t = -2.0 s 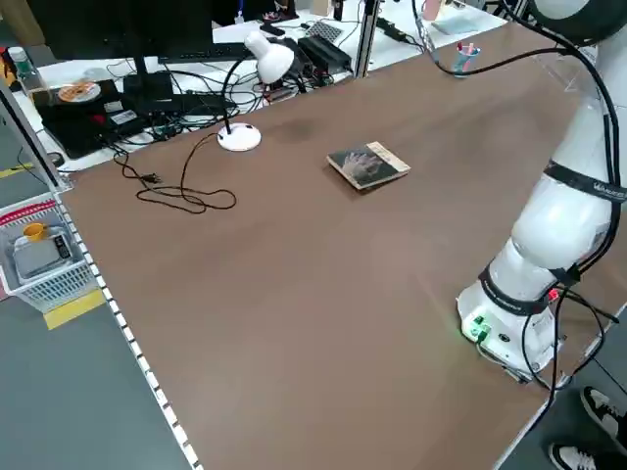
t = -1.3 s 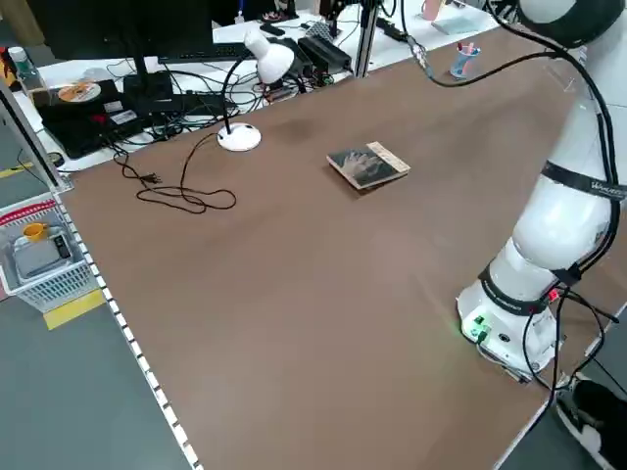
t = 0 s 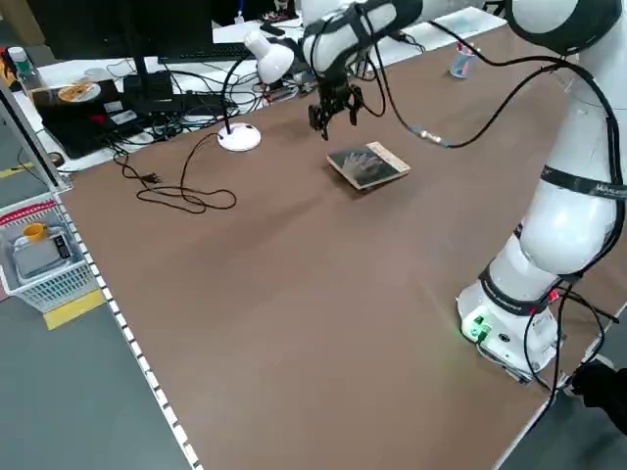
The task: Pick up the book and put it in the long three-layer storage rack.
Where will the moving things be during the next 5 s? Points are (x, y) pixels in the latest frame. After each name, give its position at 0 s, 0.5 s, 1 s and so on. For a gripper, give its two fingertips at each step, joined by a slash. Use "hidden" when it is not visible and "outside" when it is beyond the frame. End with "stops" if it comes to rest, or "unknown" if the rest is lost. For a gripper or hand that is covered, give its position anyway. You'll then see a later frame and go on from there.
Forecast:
black two-finger gripper: (325, 139)/(354, 124) (328, 154)/(358, 139) (328, 164)/(358, 147) (323, 164)/(352, 146) (322, 171)/(348, 150) (326, 171)/(349, 149) (331, 171)/(351, 148) (334, 170)/(352, 148) (338, 169)/(354, 148) (342, 169)/(356, 149) (344, 170)/(356, 150)

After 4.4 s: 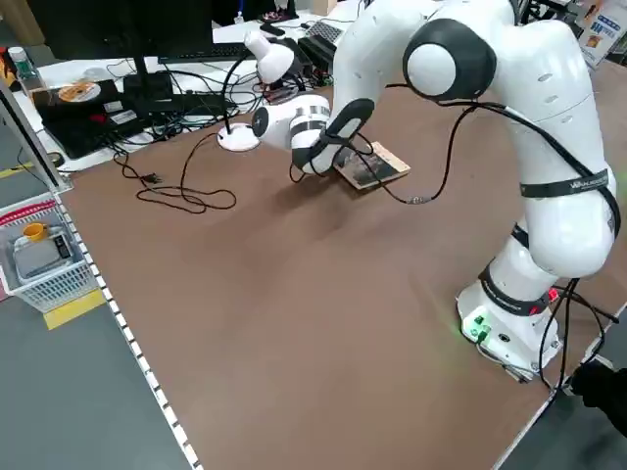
black two-finger gripper: (342, 169)/(356, 149) (344, 170)/(356, 150) (345, 170)/(357, 151) (346, 170)/(357, 151) (346, 170)/(357, 151) (347, 170)/(356, 151) (347, 170)/(356, 151) (348, 170)/(355, 152) (349, 169)/(355, 154) (352, 165)/(355, 158) (354, 161)/(356, 154)

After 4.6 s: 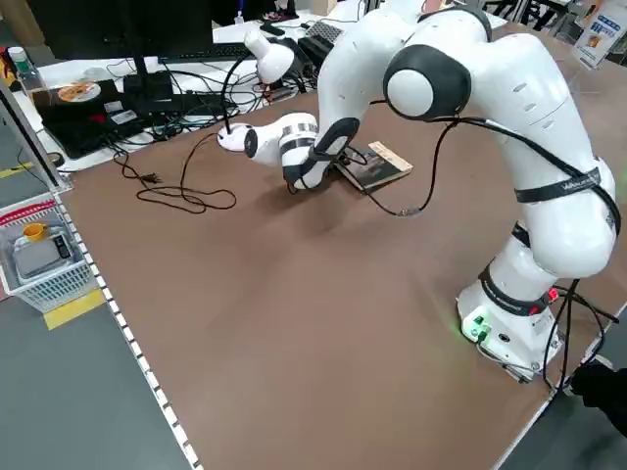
black two-finger gripper: (353, 164)/(355, 159) (354, 160)/(357, 153) (356, 155)/(358, 148) (363, 141)/(366, 135) (380, 115)/(382, 109) (396, 89)/(398, 83) (425, 71)/(427, 65) (449, 63)/(450, 57) (470, 57)/(472, 51) (490, 51)/(492, 46) (504, 49)/(505, 43)

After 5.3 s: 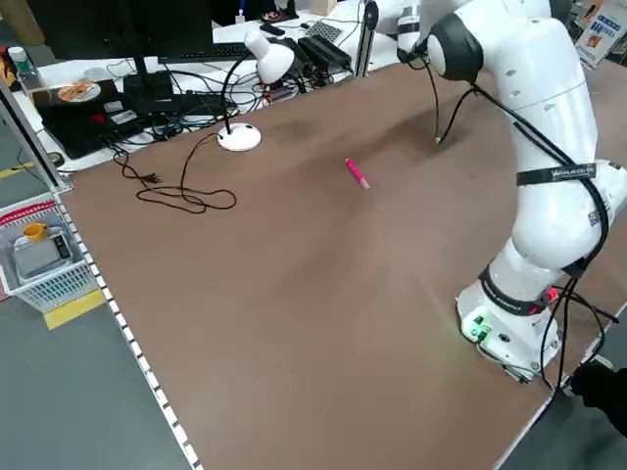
black two-finger gripper: (511, 48)/(513, 42) (522, 48)/(524, 42) (532, 48)/(534, 42) (539, 50)/(540, 44) (543, 52)/(545, 46) (546, 54)/(548, 48) stops

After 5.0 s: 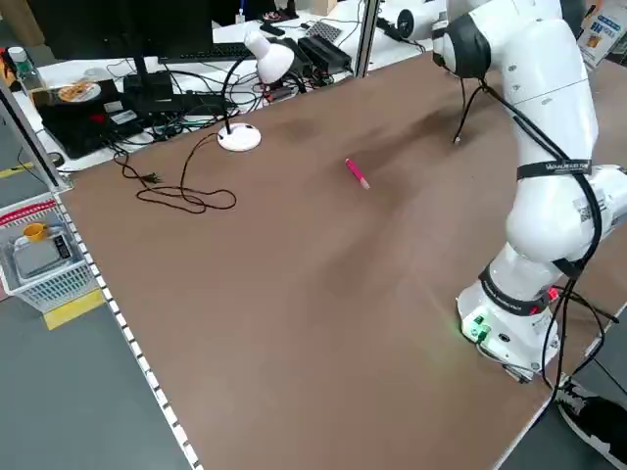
black two-finger gripper: (551, 56)/(553, 50) (551, 56)/(553, 50) (551, 56)/(553, 50) (551, 56)/(553, 49) (551, 59)/(553, 46) (550, 61)/(552, 44) (549, 62)/(552, 41) (544, 62)/(549, 38) (529, 52)/(535, 29) (513, 43)/(522, 21) (482, 35)/(493, 20)

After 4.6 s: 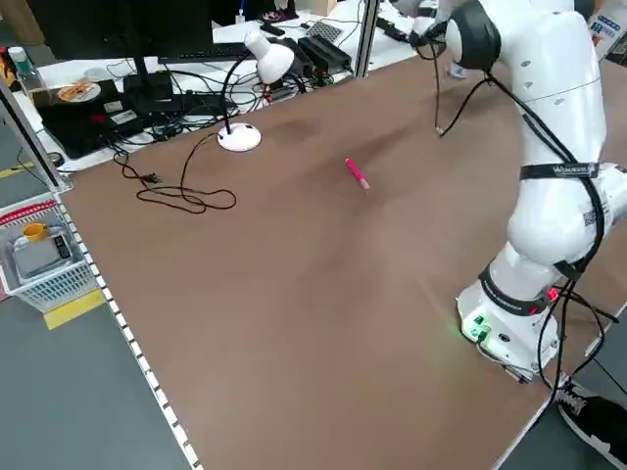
black two-finger gripper: (509, 41)/(519, 20) (476, 34)/(486, 20) (442, 27)/(454, 21) (411, 21)/(428, 22) (384, 16)/(412, 22) (368, 18)/(400, 23) (354, 23)/(389, 24) (346, 27)/(382, 26) (345, 31)/(380, 29) (345, 36)/(377, 31) (349, 36)/(381, 32)

